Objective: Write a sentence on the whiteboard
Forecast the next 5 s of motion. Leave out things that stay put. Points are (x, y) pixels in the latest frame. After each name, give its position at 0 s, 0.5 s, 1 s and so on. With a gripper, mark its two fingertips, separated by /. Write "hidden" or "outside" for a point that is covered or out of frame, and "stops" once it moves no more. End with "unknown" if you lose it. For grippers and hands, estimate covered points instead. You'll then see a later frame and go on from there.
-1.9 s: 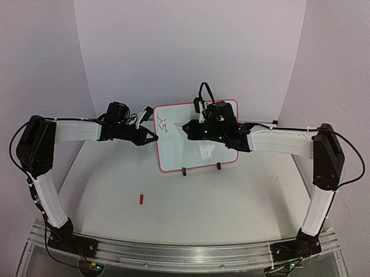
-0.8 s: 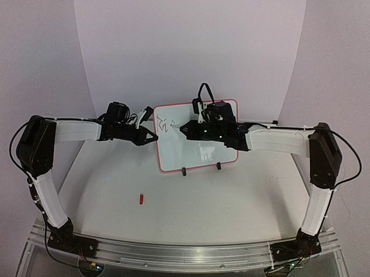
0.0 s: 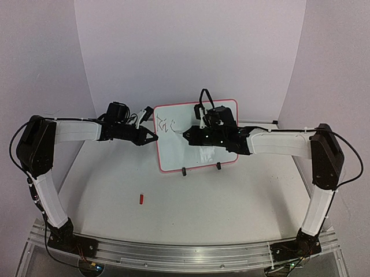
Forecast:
whiteboard marker: (183, 133) (181, 133) (182, 130) (184, 126) (187, 127) (187, 128) (188, 126) (188, 122) (185, 128) (188, 132) (192, 130)
right gripper: (183, 133)/(183, 136) (181, 133)/(181, 136) (183, 130)/(182, 133) (185, 126)/(184, 129) (187, 127)/(187, 130) (187, 128)/(187, 131) (188, 126)/(188, 129) (188, 122)/(187, 125) (185, 128)/(185, 131) (188, 132)/(188, 135) (192, 130)/(191, 133)

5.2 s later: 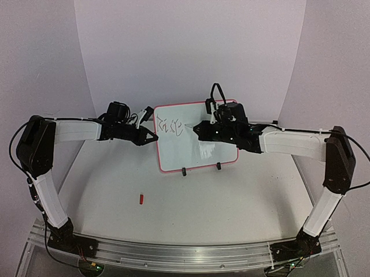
whiteboard marker: (193, 128) (195, 128) (194, 131) (194, 133) (192, 124) (189, 122) (186, 123) (186, 125) (187, 128) (193, 125) (204, 125)
right gripper: (193, 127)/(193, 130) (195, 128)/(194, 130) (194, 130)/(194, 133) (194, 133)/(193, 136) (192, 123)/(191, 126) (189, 122)/(188, 125) (187, 123)/(186, 125) (187, 125)/(186, 128) (187, 127)/(186, 130) (193, 124)/(193, 128) (204, 124)/(204, 128)

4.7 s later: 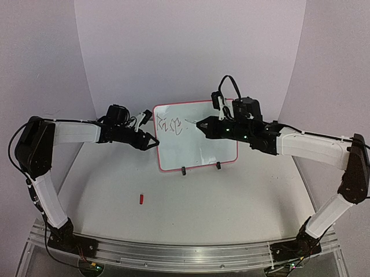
whiteboard marker: (196, 123) (208, 126) (210, 123) (205, 123) (202, 123) (202, 122) (202, 125) (202, 128) (202, 126) (206, 124) (206, 125)
left gripper: (159, 141)/(158, 144) (159, 138)/(158, 140) (157, 133)/(157, 136) stops
right gripper: (197, 122)/(196, 126) (209, 125)/(208, 129) (210, 123)/(210, 126) (205, 122)/(205, 125) (203, 123)/(202, 125) (202, 122)/(201, 125) (202, 124)/(201, 127) (202, 128)/(202, 131) (202, 125)/(202, 128) (206, 124)/(205, 126) (206, 125)/(206, 128)

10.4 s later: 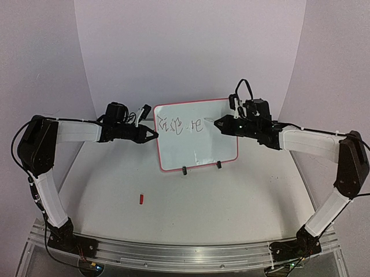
whiteboard marker: (214, 121) (216, 122) (215, 124) (213, 126) (212, 127) (212, 126) (214, 126) (215, 132) (218, 129) (223, 119) (223, 121)
right gripper: (214, 121)/(214, 124) (217, 122)/(216, 125) (215, 123)/(214, 126) (213, 125)/(212, 128) (212, 127)/(211, 130) (213, 125)/(212, 128) (214, 125)/(214, 128) (215, 131)/(214, 134) (218, 128)/(217, 131) (223, 119)/(222, 122) (223, 120)/(222, 123)

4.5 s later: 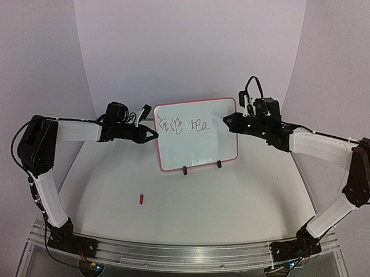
whiteboard marker: (223, 118) (223, 121) (220, 124) (218, 125) (216, 126) (218, 125) (222, 117) (221, 115) (221, 124) (222, 130) (222, 127)
right gripper: (224, 118)/(223, 121) (223, 120)/(222, 123) (220, 124)/(220, 126) (218, 125)/(218, 128) (217, 126)/(216, 128) (219, 125)/(218, 128) (222, 117)/(221, 120) (221, 115)/(221, 118) (221, 124)/(221, 126) (222, 130)/(221, 133) (222, 127)/(222, 130)

